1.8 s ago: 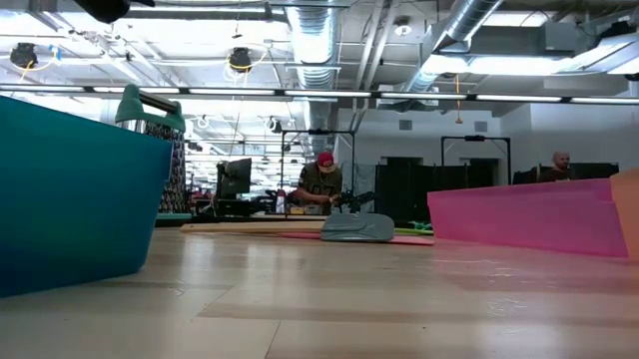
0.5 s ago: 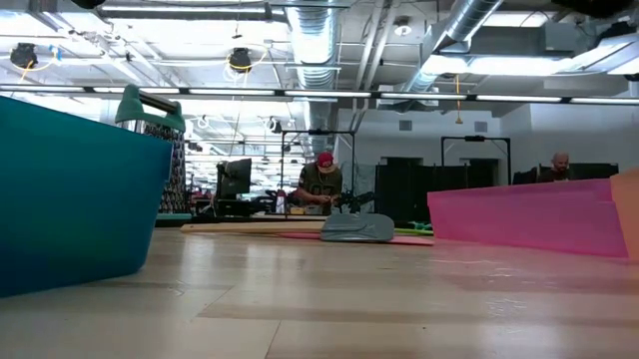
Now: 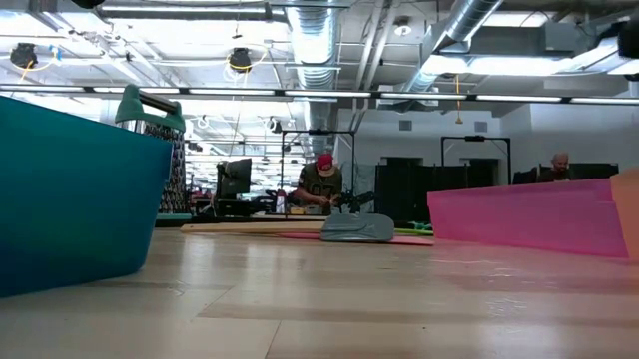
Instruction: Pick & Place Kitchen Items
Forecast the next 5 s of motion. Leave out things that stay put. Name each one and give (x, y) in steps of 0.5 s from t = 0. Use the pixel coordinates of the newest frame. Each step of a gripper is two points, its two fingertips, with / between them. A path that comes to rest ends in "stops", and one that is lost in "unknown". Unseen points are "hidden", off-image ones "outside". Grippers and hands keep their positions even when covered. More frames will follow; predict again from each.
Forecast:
gray spatula with wooden handle: (302, 228) (302, 228) (302, 228) (302, 228) (298, 228) (295, 227) (282, 201) (254, 123) (243, 38) hidden hidden
robot's left gripper: outside outside outside (317, 91)/(313, 70) (311, 209)/(308, 208) (309, 245)/(307, 247) (307, 238)/(307, 239) (324, 124)/(324, 121) outside outside outside

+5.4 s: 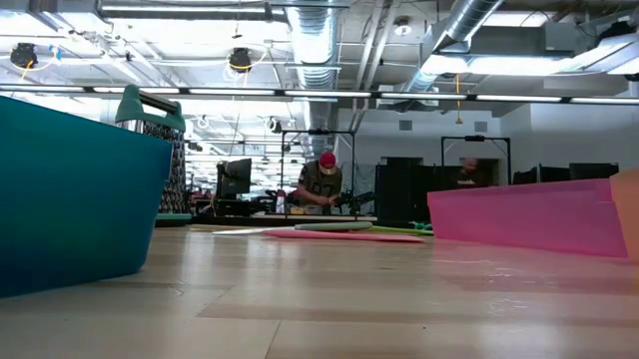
gray spatula with wooden handle: hidden hidden hidden hidden hidden hidden (353, 27) (353, 25) (351, 30) (356, 44) (411, 54)
robot's left gripper: outside outside outside outside outside outside (395, 12)/(399, 6) (394, 19)/(398, 15) (395, 16)/(398, 12) (396, 14)/(399, 10) (400, 16)/(407, 2)
robot's right gripper: outside outside outside outside outside outside outside outside/(437, 4) outside/(397, 14) outside/(385, 2) outside

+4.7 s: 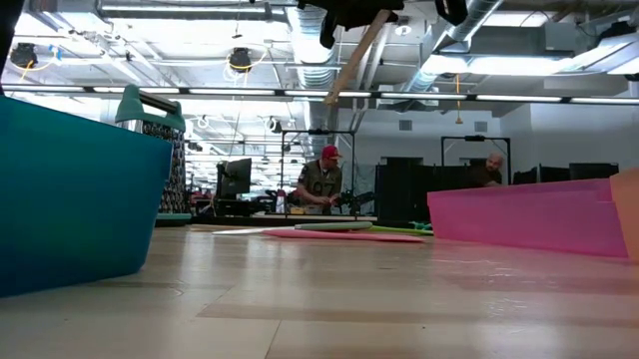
gray spatula with wooden handle: (360, 52) (445, 55) hidden hidden hidden hidden hidden hidden hidden hidden hidden
robot's left gripper: (395, 14)/(399, 9) (397, 8)/outside outside outside outside outside outside outside outside (326, 121)/(335, 112) (351, 189)/(361, 190)
robot's right gripper: outside/(386, 1) (446, 0)/(448, 3) outside outside outside outside outside outside outside outside outside

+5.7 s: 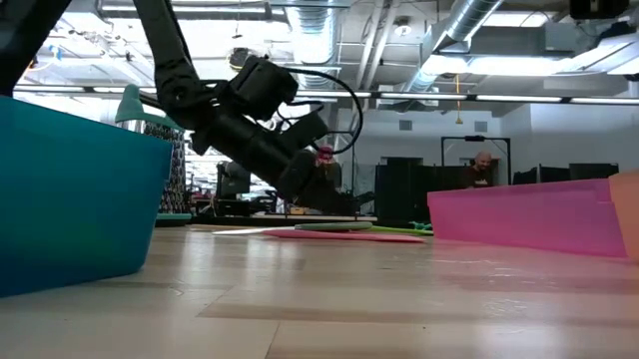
knife with gray-green handle: (300, 228) (297, 228) (294, 228) (295, 212) (314, 137) hidden hidden hidden hidden hidden hidden
robot's left gripper: (345, 210)/(353, 212) (352, 226)/(362, 229) (350, 236)/(354, 238) (357, 206)/(358, 206) (360, 143)/(360, 143) outside outside outside outside outside outside
robot's right gripper: outside outside outside outside/(539, 2) outside/(541, 11) outside/(527, 19) outside outside outside outside outside

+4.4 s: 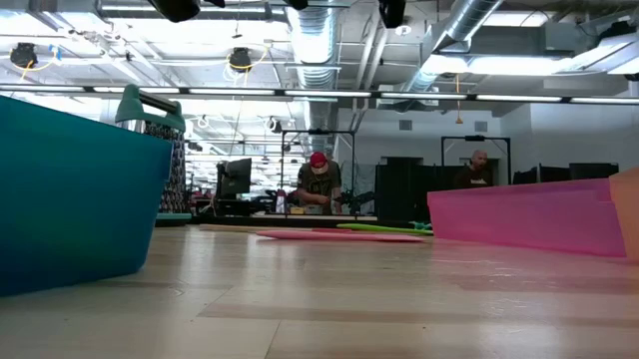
robot's left gripper: outside outside outside outside outside outside outside outside (347, 83)/(361, 65) (375, 163)/(392, 155) (382, 205)/(403, 202)
robot's right gripper: outside outside outside outside (426, 3)/(426, 7) (521, 146)/(522, 146) (527, 186)/(528, 186) (523, 201)/(525, 201) (490, 111)/(496, 122) (514, 12)/(519, 36) (524, 3)/(528, 26)

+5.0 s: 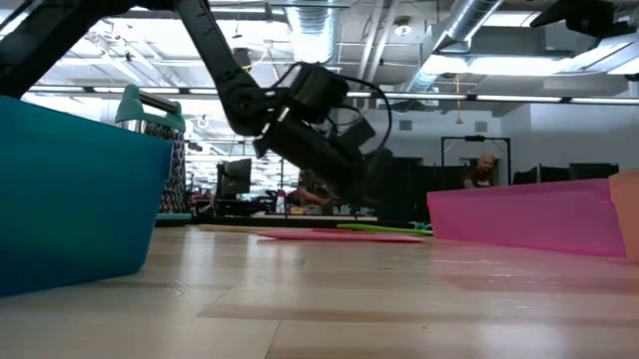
lime green utensil: (389, 229) (388, 229) (387, 228) (381, 194) (368, 79) hidden hidden hidden hidden hidden hidden
robot's left gripper: (382, 205)/(403, 202) (375, 235)/(394, 237) (374, 241)/(375, 241) (376, 197)/(378, 197) (368, 93)/(369, 92) outside outside outside outside outside outside
robot's right gripper: (524, 3)/(528, 26) (524, 2)/(529, 25) (524, 3)/(528, 24) (524, 3)/(528, 24) (525, 5)/(528, 23) (523, 3)/(525, 21) (523, 3)/(525, 21) (525, 4)/(527, 23) (525, 3)/(528, 23) outside outside

